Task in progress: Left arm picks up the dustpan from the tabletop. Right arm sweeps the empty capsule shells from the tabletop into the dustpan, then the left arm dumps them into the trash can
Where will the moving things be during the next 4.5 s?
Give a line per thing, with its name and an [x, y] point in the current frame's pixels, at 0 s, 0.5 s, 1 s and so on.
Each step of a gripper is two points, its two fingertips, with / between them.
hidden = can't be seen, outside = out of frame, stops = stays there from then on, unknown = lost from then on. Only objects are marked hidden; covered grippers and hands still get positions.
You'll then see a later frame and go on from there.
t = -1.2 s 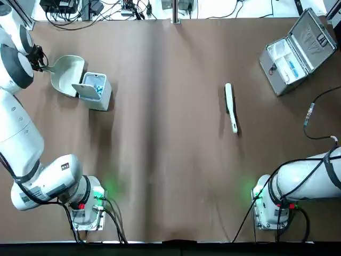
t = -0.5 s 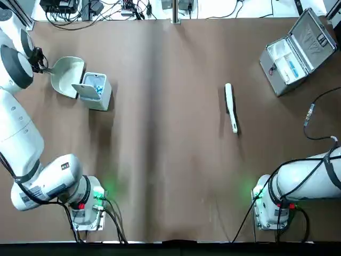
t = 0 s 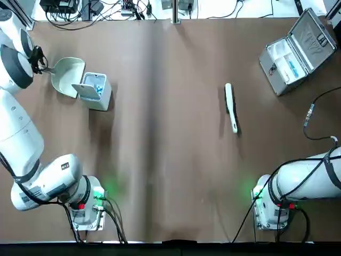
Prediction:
left gripper: [41, 74]/[45, 64] [39, 60]/[46, 47] [39, 45]/[48, 29] [48, 25]/[58, 10] outside outside outside outside outside outside

